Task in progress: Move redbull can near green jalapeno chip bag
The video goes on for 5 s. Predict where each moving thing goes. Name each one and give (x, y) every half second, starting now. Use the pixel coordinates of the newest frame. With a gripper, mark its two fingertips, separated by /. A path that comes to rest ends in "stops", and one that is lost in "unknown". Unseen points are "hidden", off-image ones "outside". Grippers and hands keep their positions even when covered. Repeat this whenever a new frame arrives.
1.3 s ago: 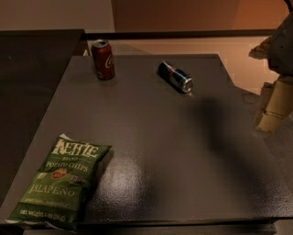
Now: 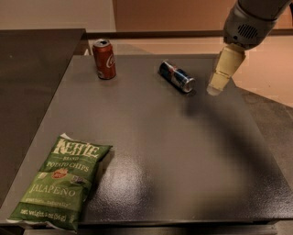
blue and silver Red Bull can: (176, 77) (176, 77) (176, 77) (176, 77) (176, 77) (175, 77) (174, 78) (175, 73) (175, 71) (164, 80) (152, 92)
robot gripper with yellow fingers: (212, 93)/(232, 47) (191, 85)/(216, 47) (174, 81)/(212, 50) (165, 82)/(207, 58) (159, 84)/(203, 65) (166, 86)/(194, 72) (173, 87)/(185, 78) (174, 84)/(185, 75) (175, 83)/(184, 73) (167, 95)/(175, 83) (159, 109)/(166, 94)

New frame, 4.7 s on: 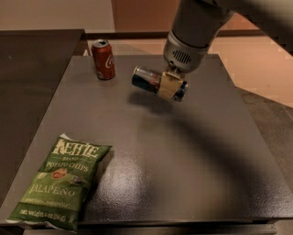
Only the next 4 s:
blue and silver Red Bull can: (160, 84) (151, 94) (148, 99) (138, 110) (129, 118) (122, 125) (119, 130) stops
robot gripper with yellow fingers: (164, 99)/(173, 86) (158, 110)/(165, 96) (156, 115)/(162, 101) (147, 125)/(151, 111) (137, 132)/(141, 117) (131, 139)/(133, 123) (129, 144)/(131, 128) (126, 152)/(130, 124) (124, 166)/(131, 111)

